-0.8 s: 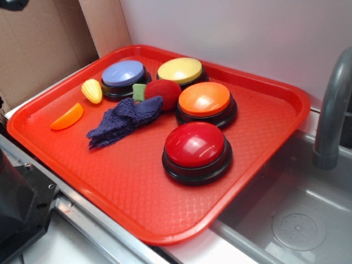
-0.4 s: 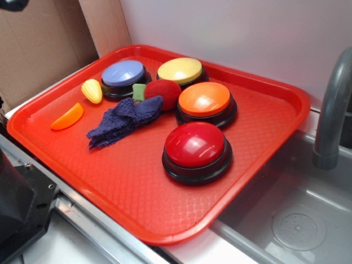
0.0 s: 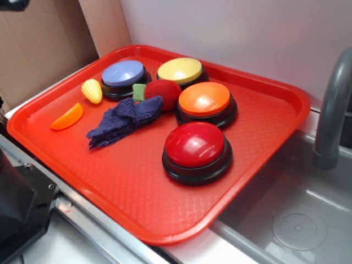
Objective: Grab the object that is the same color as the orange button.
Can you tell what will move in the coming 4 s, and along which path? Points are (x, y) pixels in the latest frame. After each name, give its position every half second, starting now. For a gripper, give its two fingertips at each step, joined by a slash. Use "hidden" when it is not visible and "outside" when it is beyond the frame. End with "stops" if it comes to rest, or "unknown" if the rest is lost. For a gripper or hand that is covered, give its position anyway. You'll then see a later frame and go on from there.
orange toy fruit slice: (68, 117) (68, 117) (68, 117) (68, 117) (68, 118) (68, 119) (65, 120) (58, 100) (55, 68)
robot's right gripper: outside/(19, 8) (5, 37)/(36, 32) (30, 69)/(63, 66) (53, 97)/(86, 93) (65, 116)/(96, 112) (72, 116)/(91, 114) (72, 118)/(89, 116) (64, 96)/(83, 93) (64, 66)/(84, 64)

